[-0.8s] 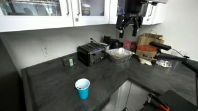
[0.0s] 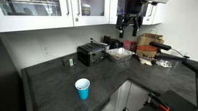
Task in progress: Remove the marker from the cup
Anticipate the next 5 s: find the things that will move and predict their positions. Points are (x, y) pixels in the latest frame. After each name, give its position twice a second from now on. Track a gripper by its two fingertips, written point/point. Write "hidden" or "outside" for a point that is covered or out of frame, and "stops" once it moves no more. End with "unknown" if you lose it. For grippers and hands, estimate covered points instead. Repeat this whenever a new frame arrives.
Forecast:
black and white marker: (81, 90) (81, 90) (81, 90) (81, 90) (81, 90) (81, 90) (81, 90) (80, 89) (79, 85) (79, 76) (80, 67)
blue plastic cup: (83, 88) (83, 88) (83, 88) (83, 88) (83, 88) (83, 88) (83, 88) (82, 88) (82, 87) (82, 85) (81, 84)
gripper: (133, 36)/(121, 37) (126, 40)/(114, 42) (105, 55)/(90, 56) (94, 70)/(80, 69) (86, 80)/(77, 79) (86, 85)/(78, 83) (84, 87)/(78, 86) (82, 87)/(79, 87) (81, 84)/(78, 84) (80, 75)/(78, 75) (81, 66)/(79, 65)

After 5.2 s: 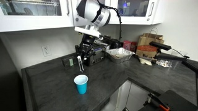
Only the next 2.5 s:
black and white marker: (80, 64) (95, 65) (105, 70) (109, 75) (109, 80) (109, 82)
gripper: (82, 63)/(80, 62) (97, 64)/(94, 63) (107, 69)/(105, 69) (109, 74)/(107, 74) (109, 79)/(107, 79) (110, 75)/(105, 76)

